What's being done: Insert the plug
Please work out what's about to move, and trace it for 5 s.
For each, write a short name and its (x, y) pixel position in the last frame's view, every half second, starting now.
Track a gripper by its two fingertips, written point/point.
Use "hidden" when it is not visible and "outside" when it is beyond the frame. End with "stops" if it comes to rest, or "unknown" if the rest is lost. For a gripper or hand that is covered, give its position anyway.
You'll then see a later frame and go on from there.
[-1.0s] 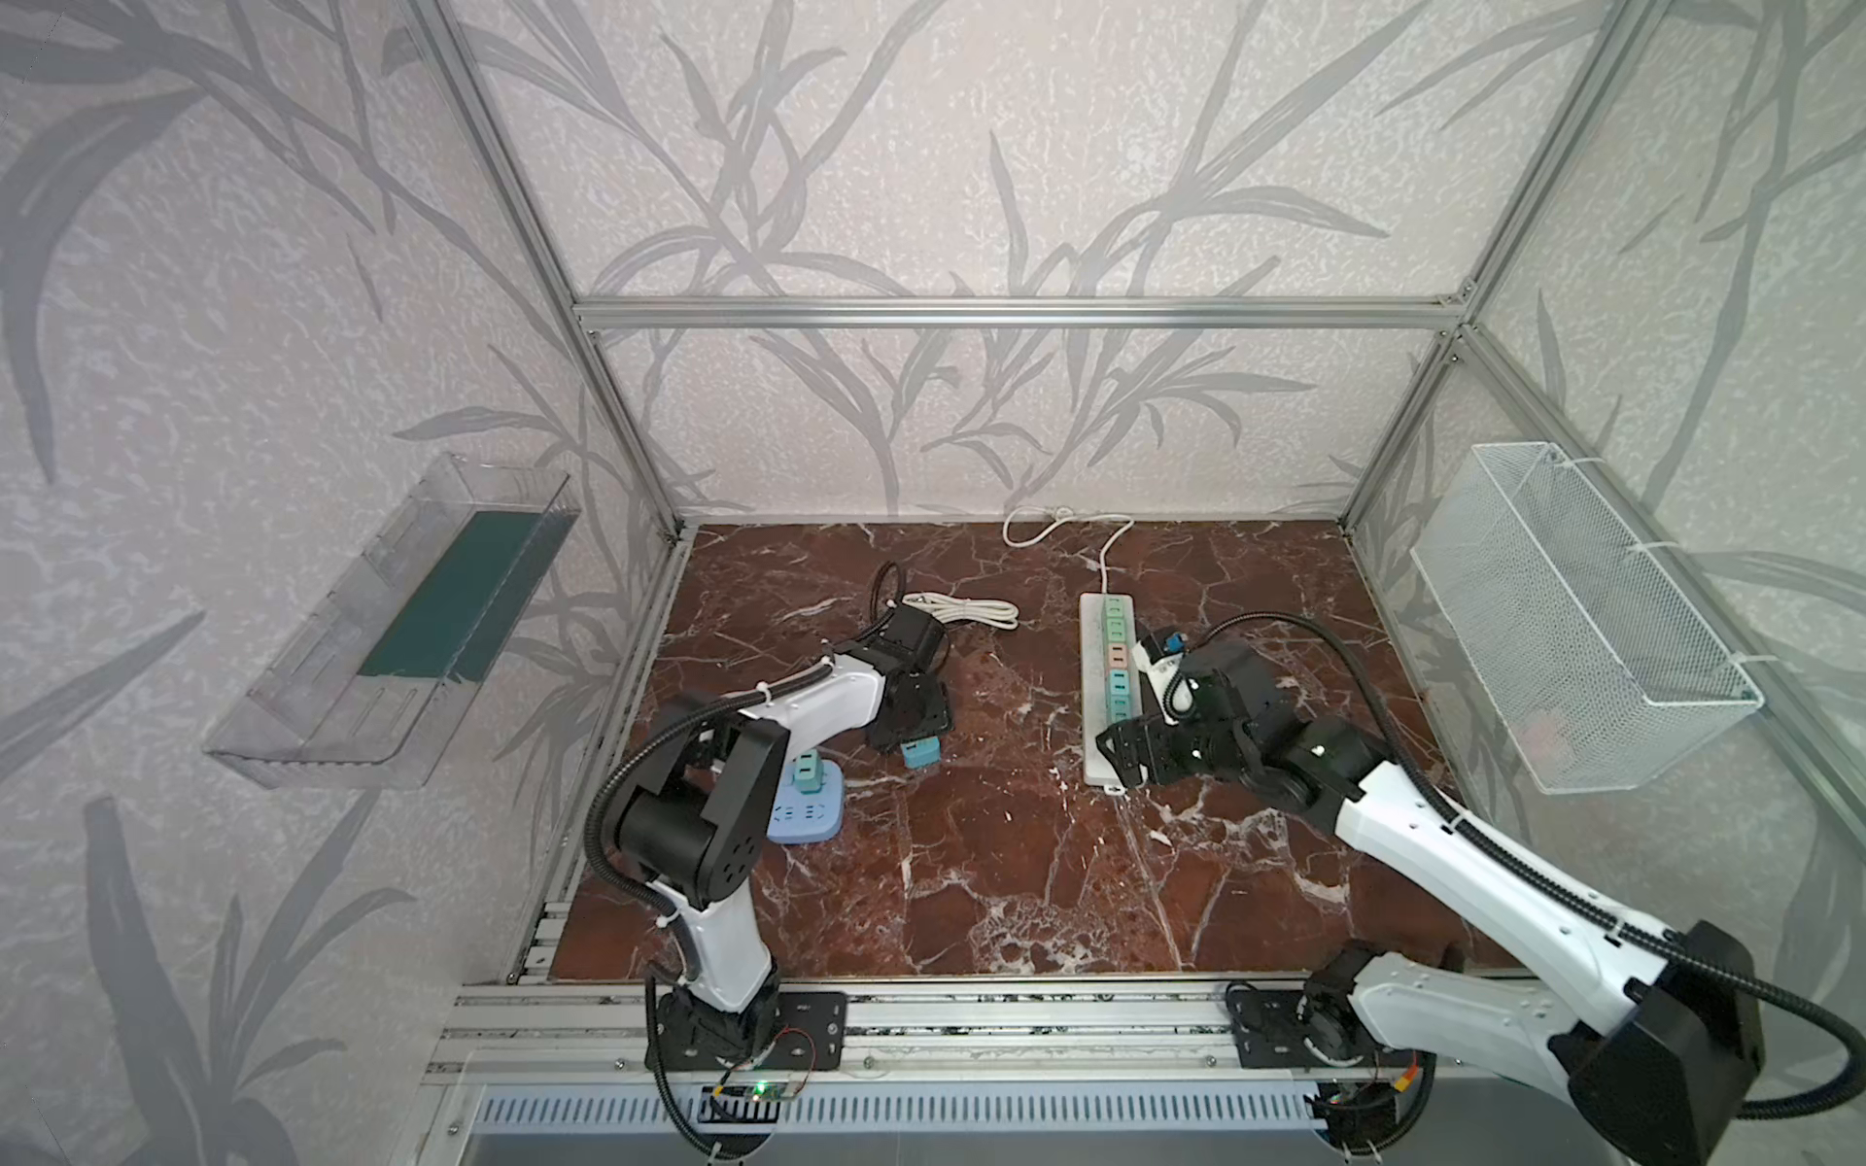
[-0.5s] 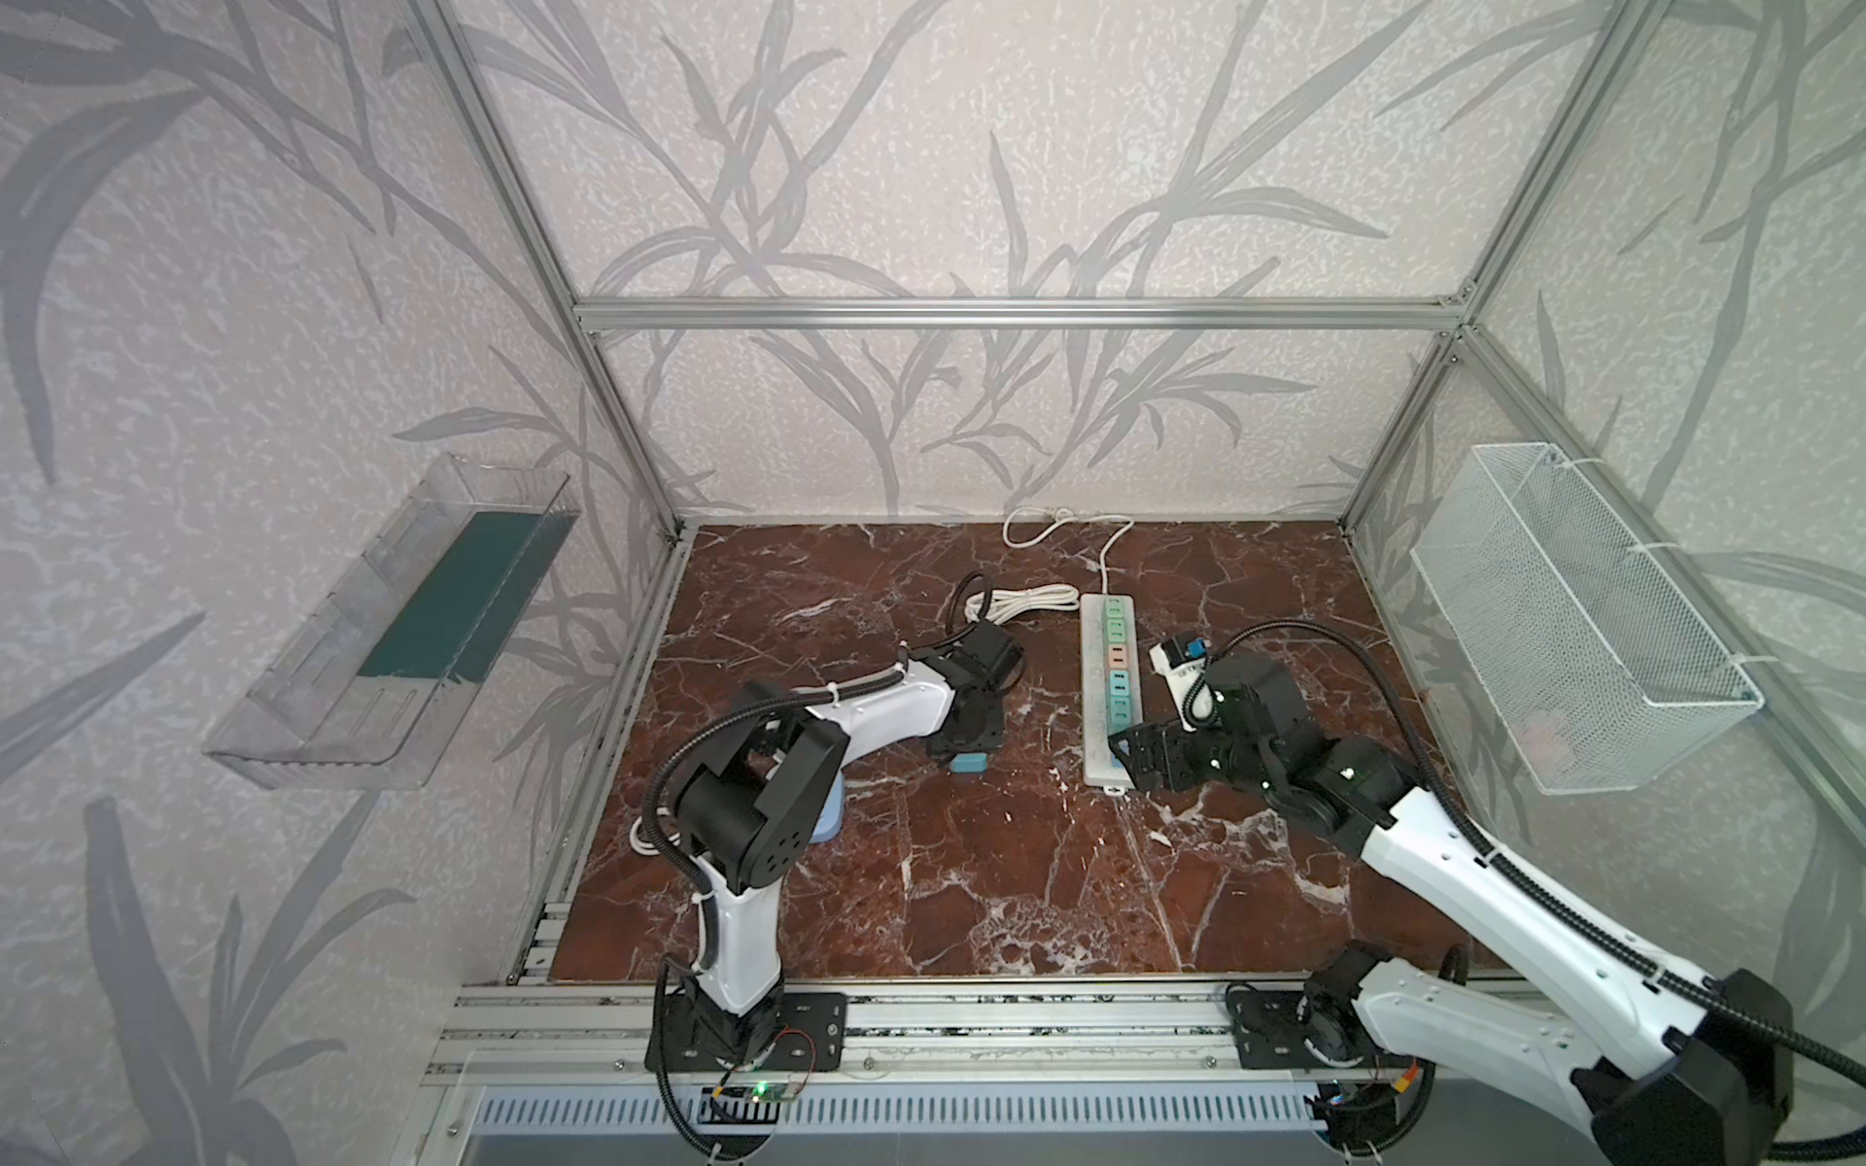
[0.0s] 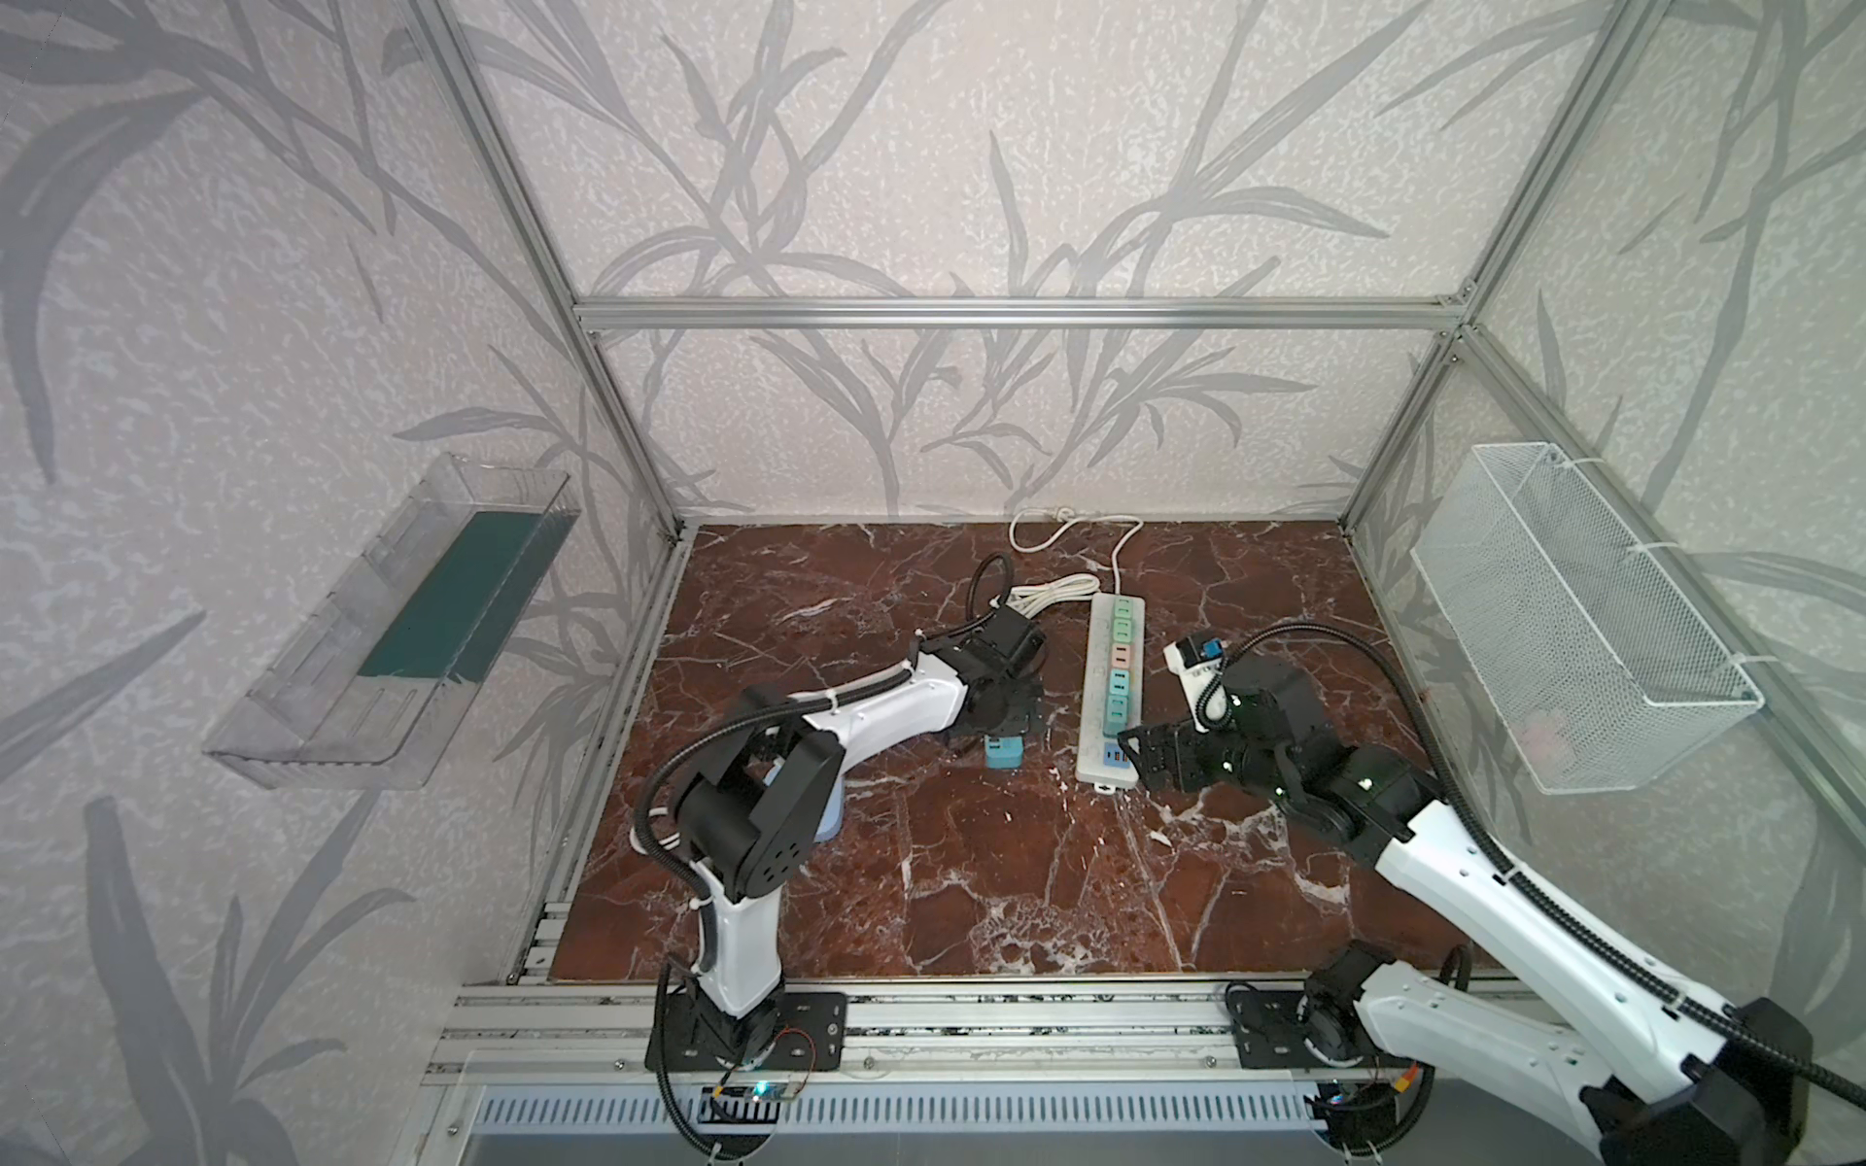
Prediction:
blue square socket block: (805, 799) (805, 799) (807, 797) (813, 790) (878, 714) (930, 673) stops
robot's left gripper: (967, 722)/(1034, 717) (863, 693)/(940, 676) (730, 826)/(784, 766) (774, 808)/(801, 753) (843, 724)/(871, 686) (887, 675)/(922, 645) (848, 651)/(903, 616) (791, 667)/(859, 637) (746, 695)/(820, 685) (732, 706)/(802, 695) (735, 679)/(804, 669)
robot's right gripper: (1121, 737)/(1182, 717) (1124, 738)/(1185, 718) (1122, 741)/(1183, 721) (1122, 743)/(1183, 723) (1122, 742)/(1183, 722) (1128, 738)/(1189, 719) (1136, 730)/(1201, 713) (1149, 682)/(1222, 671) (1167, 644)/(1243, 630) (1203, 651)/(1279, 641) (1206, 693)/(1279, 681)

